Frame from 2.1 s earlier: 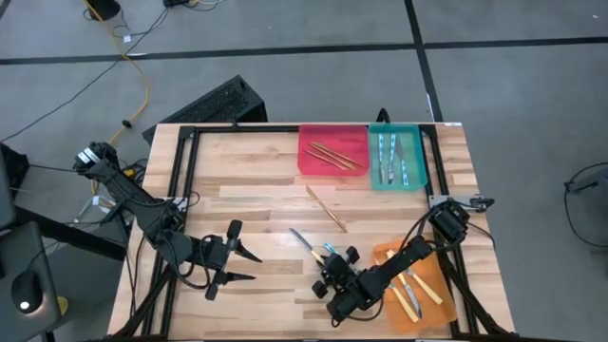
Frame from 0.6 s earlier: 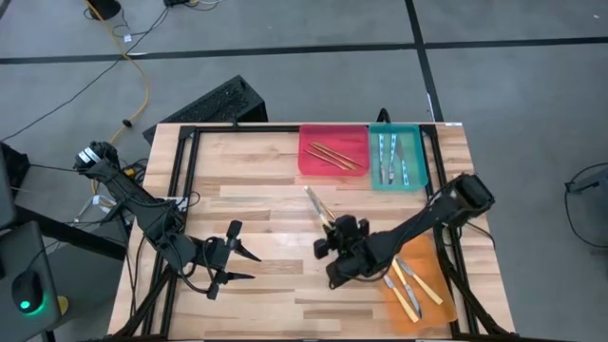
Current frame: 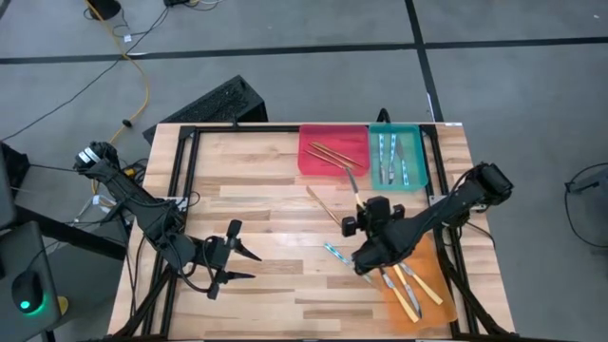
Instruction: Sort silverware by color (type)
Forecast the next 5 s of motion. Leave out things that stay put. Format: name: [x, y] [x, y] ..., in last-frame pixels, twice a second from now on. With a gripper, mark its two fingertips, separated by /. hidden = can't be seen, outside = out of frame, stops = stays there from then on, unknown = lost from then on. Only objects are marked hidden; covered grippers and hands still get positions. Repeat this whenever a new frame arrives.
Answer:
cream-handled knife: [358, 198] [369, 197] [381, 208] [392, 235] [402, 269] [406, 284] [407, 288] [407, 292] stops
robot's right gripper: [357, 203]/[362, 202] [367, 202]/[372, 201] [377, 209]/[382, 208] [403, 244]/[408, 243] [408, 288]/[412, 286] [411, 291]/[416, 289] [418, 307]/[422, 305] [415, 309]/[426, 304] [413, 302]/[423, 296] [367, 269]/[377, 261] [348, 238]/[355, 227]

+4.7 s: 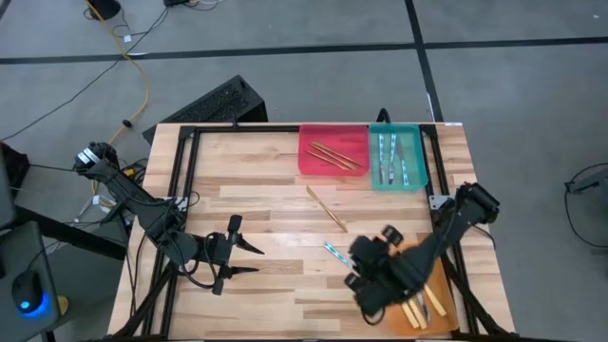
robot's left gripper: [264, 254]/[261, 269] [263, 259]/[259, 273] [263, 259]/[259, 274] [264, 256]/[261, 271] [264, 251]/[262, 265] [264, 248]/[263, 262] [264, 243]/[263, 256] [263, 238]/[264, 250] [271, 248]/[273, 261] [264, 255]/[265, 268] [263, 259]/[263, 272]
robot's right gripper: [357, 254]/[365, 244] [347, 233]/[353, 222] [347, 238]/[351, 228] [332, 220]/[337, 213] [318, 213]/[325, 203] [320, 213]/[326, 206] [322, 211]/[322, 211] [312, 211]/[312, 211] [303, 203]/[303, 203] [299, 209]/[300, 207] [315, 217]/[320, 208]

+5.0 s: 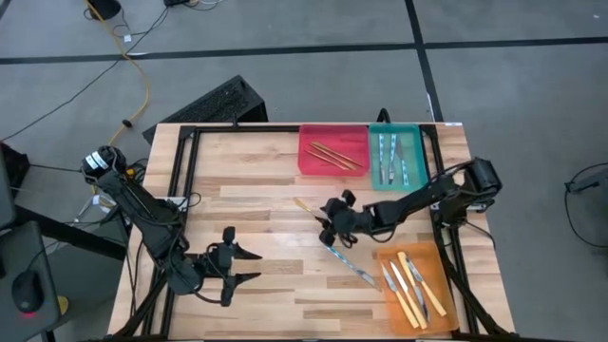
gold knife: [318, 216] [318, 215] [318, 215] [316, 211] [322, 190] [339, 160] [340, 149] [333, 147] [330, 150] [330, 152] [331, 155]
robot's right gripper: [315, 217]/[320, 208] [319, 225]/[325, 218] [325, 223]/[326, 222] [320, 224]/[320, 224] [325, 196]/[325, 195] [343, 163]/[344, 162] [343, 151]/[344, 150] [329, 152]/[329, 151] stops

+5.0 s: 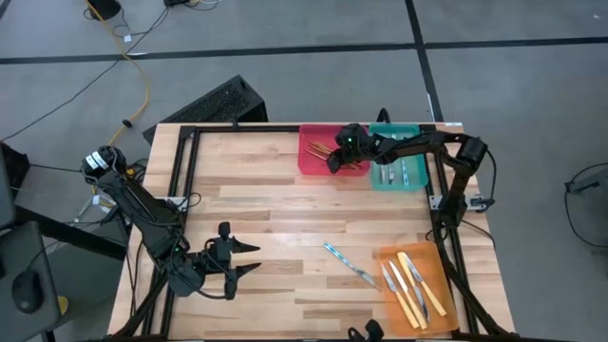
robot's right gripper: [329, 155]/[331, 154] [327, 146]/[333, 141] [333, 164]/[337, 158] [326, 233]/[330, 225] [313, 259]/[318, 251] [324, 260]/[329, 252] [337, 259]/[341, 250] [339, 266]/[342, 257] [342, 262]/[346, 255] [344, 256]/[346, 253] [341, 254]/[341, 253]

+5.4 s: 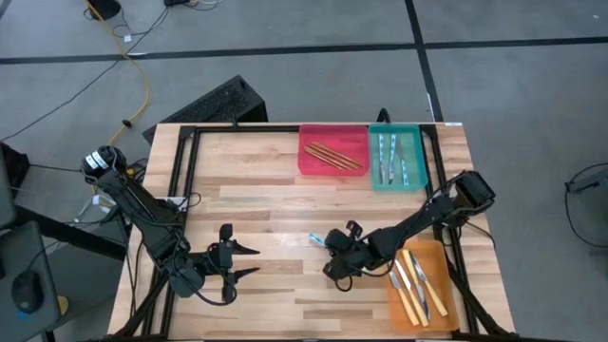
knife with blue patterned handle: [337, 255] [316, 244] [311, 237] [309, 221] [319, 195] [334, 177] [348, 161] [381, 150] [394, 151] [395, 155] [392, 157]
robot's right gripper: [326, 247]/[327, 246] [307, 235]/[307, 235] [302, 226]/[302, 226] [299, 211]/[300, 211] [309, 182]/[310, 181] [327, 162]/[327, 162] [336, 150]/[337, 149] [379, 134]/[380, 133] [393, 134]/[394, 134] [393, 139]/[395, 139] [388, 142]/[391, 141]

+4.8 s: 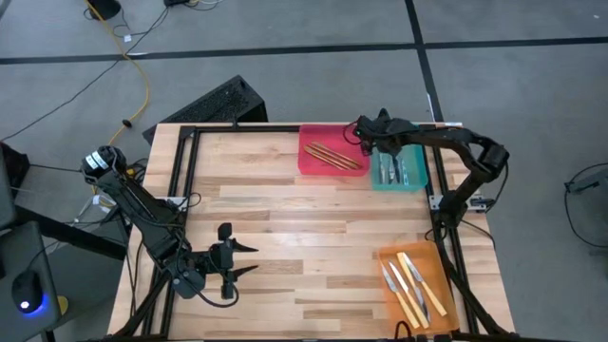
robot's left gripper: [259, 251]/[259, 264] [261, 246]/[263, 259] [244, 222]/[246, 235] [229, 217]/[227, 229] [230, 220]/[228, 232] [230, 220]/[228, 232] [231, 220]/[228, 232] [231, 220]/[228, 232] [231, 221]/[229, 233] [231, 217]/[230, 229] [232, 213]/[231, 225]
robot's right gripper: [389, 141]/[391, 140] [384, 144]/[391, 142] [360, 129]/[368, 125] [321, 159]/[325, 151] [317, 267]/[312, 253] [318, 310]/[311, 295] [308, 293]/[302, 278] [296, 267]/[292, 254] [323, 249]/[318, 236] [365, 223]/[363, 209] [384, 207]/[382, 196]

